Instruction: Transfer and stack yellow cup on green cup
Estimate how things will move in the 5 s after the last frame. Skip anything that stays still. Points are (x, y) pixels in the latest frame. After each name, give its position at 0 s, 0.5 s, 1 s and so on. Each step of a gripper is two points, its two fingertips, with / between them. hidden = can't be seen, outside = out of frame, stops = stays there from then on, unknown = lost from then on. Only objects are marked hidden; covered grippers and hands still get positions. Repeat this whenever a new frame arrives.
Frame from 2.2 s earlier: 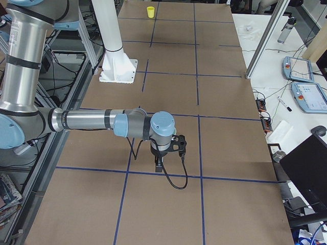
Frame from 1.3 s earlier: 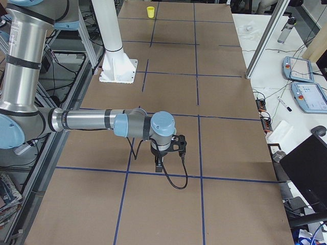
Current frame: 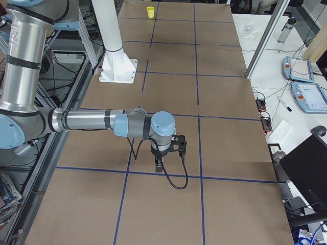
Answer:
robot's left gripper: outside outside/(187, 5) (178, 4)/(182, 11) (168, 6)/(174, 13) (159, 9)/(167, 13) (154, 13)/(162, 13) (151, 15)/(160, 13) (147, 15)/(156, 15) (146, 16)/(154, 17) (145, 15)/(153, 16) (145, 14)/(153, 15)

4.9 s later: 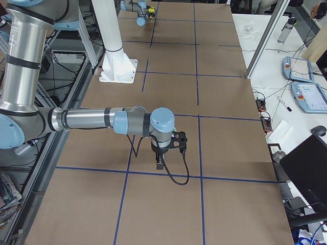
yellow cup: (151, 12) (151, 12) (151, 12) (151, 10) (152, 7) (152, 5) (162, 4) (172, 2) (186, 4) (200, 7) (215, 9)
robot's left gripper: (145, 14)/(153, 15) (145, 13)/(153, 15) (146, 13)/(153, 15) (146, 13)/(154, 14) (147, 11)/(153, 13) (149, 7)/(155, 9) (159, 5)/(164, 7) (169, 3)/(174, 6) (182, 3)/(187, 7) (199, 6)/(203, 10) (214, 11)/(216, 15)

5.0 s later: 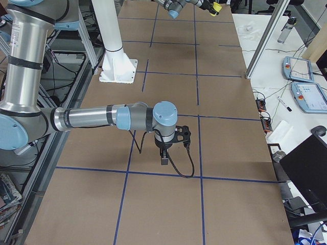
yellow cup: (216, 9) (214, 20) (213, 32) hidden hidden hidden hidden (203, 50) stops
robot's left gripper: (215, 11)/(217, 15) (221, 21)/(221, 26) (214, 33)/(214, 38) (207, 38)/(208, 44) (208, 45)/(209, 51) (207, 48)/(208, 53) (205, 49)/(206, 55) stops
robot's right gripper: (163, 144)/(164, 162) (166, 142)/(168, 159) (177, 131)/(180, 147) (192, 109)/(195, 125) (201, 83)/(204, 96) (207, 64)/(209, 75) (216, 48)/(217, 58) (215, 41)/(216, 51) (209, 42)/(209, 51) (206, 44)/(207, 53) (203, 47)/(204, 55)

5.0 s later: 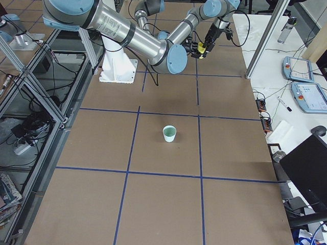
yellow cup: (203, 50) (203, 50) (203, 50) (203, 50) (203, 50) (203, 50) (203, 49) (207, 43) (215, 33) (224, 32) (221, 54)
robot's left gripper: (205, 50)/(205, 56) (205, 50)/(205, 56) (205, 50)/(205, 56) (205, 50)/(205, 55) (205, 49)/(205, 55) (205, 49)/(205, 55) (204, 49)/(205, 56) (203, 48)/(204, 57) (203, 49)/(203, 58) (204, 47)/(203, 56) (212, 39)/(211, 48)
robot's right gripper: (203, 48)/(204, 55) (202, 49)/(202, 54) (201, 49)/(202, 52) (201, 49)/(201, 53) (201, 50)/(202, 53) (201, 51)/(202, 52) (202, 51)/(202, 52) (204, 48)/(204, 48) (214, 34)/(214, 35) (224, 33)/(224, 33) (224, 54)/(224, 54)

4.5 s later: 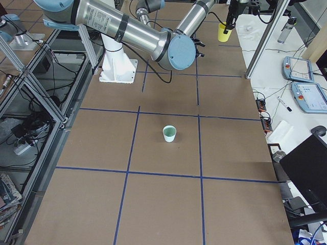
yellow cup: (224, 32) (221, 55) (215, 75) (201, 88) (187, 101) (176, 112) (172, 118) (169, 123) (169, 126) (169, 129) (169, 132)
robot's left gripper: (204, 47)/(204, 56) (212, 39)/(211, 47) (215, 31)/(212, 39) (214, 22)/(210, 29) (206, 10)/(203, 17) (199, 7)/(197, 13) (195, 8)/(195, 14) stops
robot's right gripper: (224, 33)/(225, 34) (224, 55)/(224, 55) (219, 82)/(219, 83) (204, 106)/(204, 106) (187, 111)/(188, 111) (176, 116)/(176, 117) (170, 123)/(170, 124) (171, 126)/(171, 127) (170, 130)/(170, 130) (170, 126)/(171, 132) (171, 127)/(174, 141)

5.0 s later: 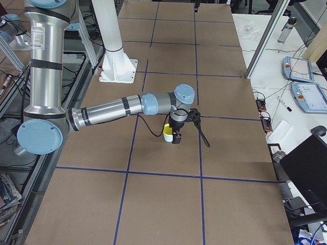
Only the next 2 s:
robot's left gripper: (197, 8)/(195, 14) outside/(196, 4) outside outside outside
robot's right gripper: (171, 128)/(174, 142) (164, 143)/(165, 160) (161, 146)/(162, 163) stops

